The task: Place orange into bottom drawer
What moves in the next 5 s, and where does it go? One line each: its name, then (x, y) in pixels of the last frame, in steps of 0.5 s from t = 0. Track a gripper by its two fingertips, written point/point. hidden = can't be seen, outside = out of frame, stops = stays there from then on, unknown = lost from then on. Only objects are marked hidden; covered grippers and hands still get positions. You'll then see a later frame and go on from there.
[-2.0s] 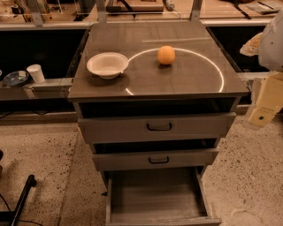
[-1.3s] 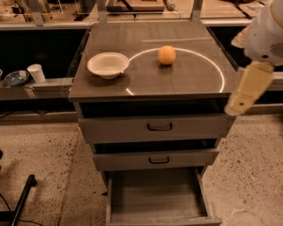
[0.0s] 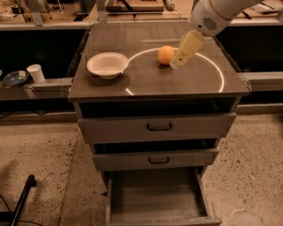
orange: (166, 55) (166, 55) (166, 55) (166, 55) (161, 56) (156, 56) (160, 55) (161, 69) (162, 75) (167, 95) (192, 131)
robot gripper with yellow fingers: (173, 66)/(188, 22) (164, 64)/(182, 25) (153, 66)/(175, 33) (148, 67)/(169, 39) (149, 65)/(162, 46) (151, 63)/(158, 50) (156, 64)/(163, 48) (157, 79)/(164, 60) (159, 85)/(165, 64) (166, 106)/(167, 82) (193, 143)/(188, 117)

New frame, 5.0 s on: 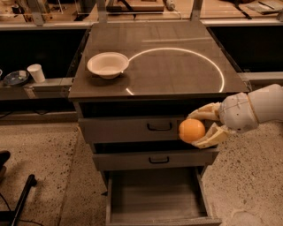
orange: (192, 131) (190, 133) (190, 145) (189, 162) (187, 168) (179, 175) (169, 191) (168, 192) (165, 195) (162, 200) (161, 201)
robot gripper with yellow fingers: (193, 143)/(188, 117) (192, 145)/(187, 118) (190, 157)/(187, 131) (189, 173)/(188, 150) (187, 179)/(186, 156) (177, 185)/(178, 165) (167, 200)/(169, 182) (166, 201)/(168, 183) (163, 204)/(165, 186) (160, 209)/(163, 190) (160, 211)/(162, 192)

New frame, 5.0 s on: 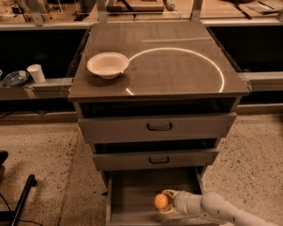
orange: (161, 201) (159, 200) (155, 197) (155, 197) (154, 198) (153, 198) (153, 197) (154, 196) (157, 194) stops
robot gripper with yellow fingers: (160, 211)/(162, 192) (157, 210)/(160, 191) (153, 206)/(157, 189) (152, 205)/(156, 189) (152, 206)/(155, 189) (151, 206)/(154, 190) (152, 205)/(155, 189) (152, 204)/(155, 187) (153, 213)/(160, 179) (155, 215)/(161, 178) (160, 216)/(164, 177)

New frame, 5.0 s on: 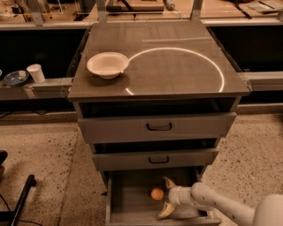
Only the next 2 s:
robot gripper with yellow fingers: (160, 216)/(164, 177) (166, 219)/(169, 178) (172, 221)/(174, 179) (184, 224)/(182, 179) (185, 222)/(181, 177)

